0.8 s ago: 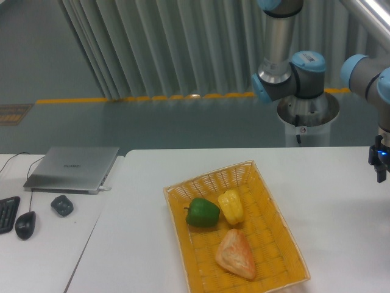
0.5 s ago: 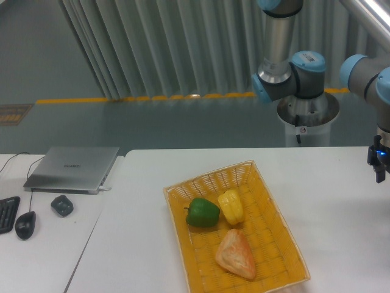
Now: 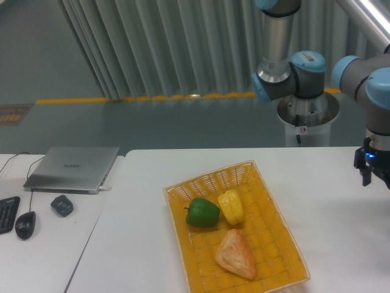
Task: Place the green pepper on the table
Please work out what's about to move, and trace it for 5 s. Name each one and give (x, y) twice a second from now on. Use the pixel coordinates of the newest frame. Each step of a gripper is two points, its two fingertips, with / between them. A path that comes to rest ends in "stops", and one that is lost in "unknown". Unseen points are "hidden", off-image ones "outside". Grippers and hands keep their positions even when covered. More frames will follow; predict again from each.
gripper: outside/(368, 185) (374, 205)/(342, 188) (349, 203)/(312, 191) (311, 197)/(275, 189) (248, 198)/(223, 184) (209, 202)/(197, 182) (204, 204)/(197, 184) (207, 209)/(199, 188) (207, 214)/(200, 194) (209, 218)/(202, 198) (208, 220)/(200, 200)

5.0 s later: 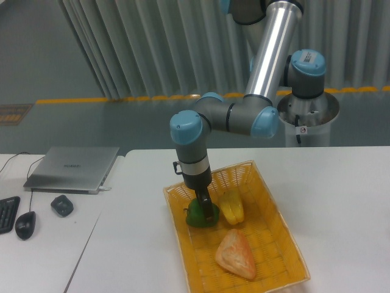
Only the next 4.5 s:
green pepper: (203, 213) (203, 214) (208, 208) (233, 204) (275, 201) (311, 201) (338, 206) (346, 211) (346, 201) (346, 192)
gripper: (208, 220)/(200, 200) (207, 219)/(202, 206) (211, 210)/(207, 203) (237, 206)/(230, 199) (275, 204)/(267, 197) (330, 199)/(323, 189) (355, 210)/(346, 198) (364, 216)/(346, 193) (366, 217)/(345, 191) (365, 209)/(342, 185)

